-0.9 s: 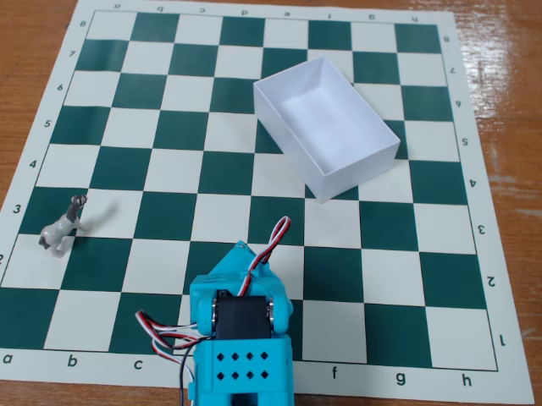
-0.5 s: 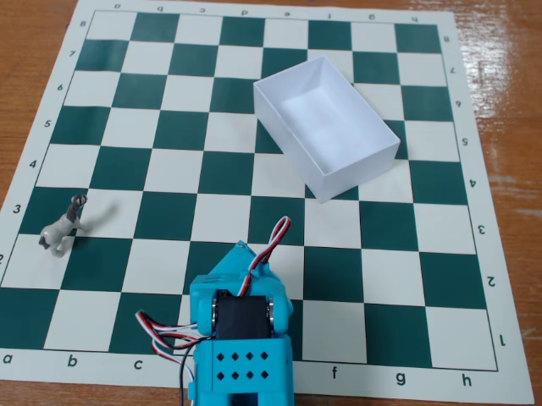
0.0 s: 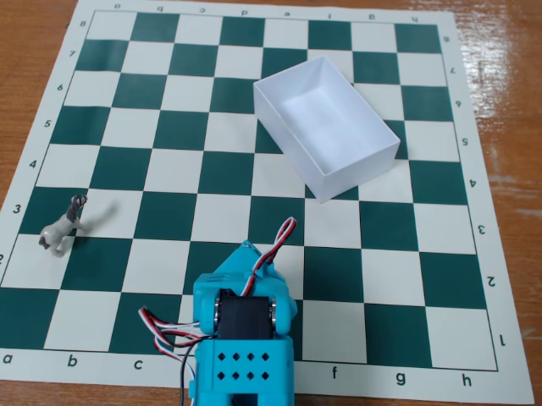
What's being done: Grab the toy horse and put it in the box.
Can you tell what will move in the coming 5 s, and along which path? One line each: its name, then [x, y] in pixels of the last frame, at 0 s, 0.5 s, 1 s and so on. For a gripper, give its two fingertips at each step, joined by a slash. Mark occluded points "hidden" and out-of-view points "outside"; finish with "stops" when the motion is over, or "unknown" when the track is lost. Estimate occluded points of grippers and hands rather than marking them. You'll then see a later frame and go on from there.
gray toy horse: [64, 226] [64, 226] [64, 226] [64, 226] [64, 226] [64, 226] hidden hidden hidden [279, 100] [322, 90]
gripper: outside outside outside/[243, 375] [219, 379]/[212, 339] [180, 338]/[175, 303] [164, 319]/[164, 290] [149, 323]/[147, 295] [148, 325]/[147, 323] [189, 309]/[188, 305] [254, 282]/[254, 277] [312, 172]/[312, 168]

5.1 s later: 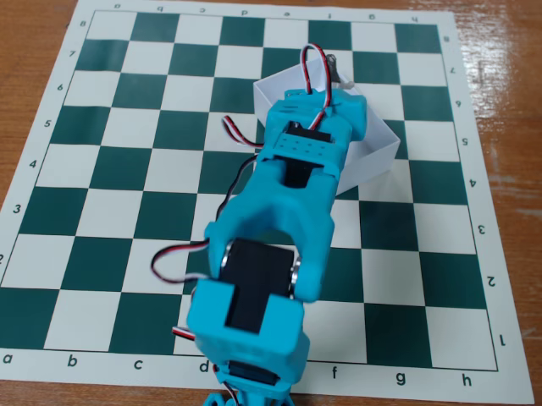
gray toy horse: [333, 88] hidden hidden [297, 114] stops
gripper: [317, 168]/[318, 164] [323, 141]/[335, 88] [302, 229]/[302, 228] outside outside outside stops

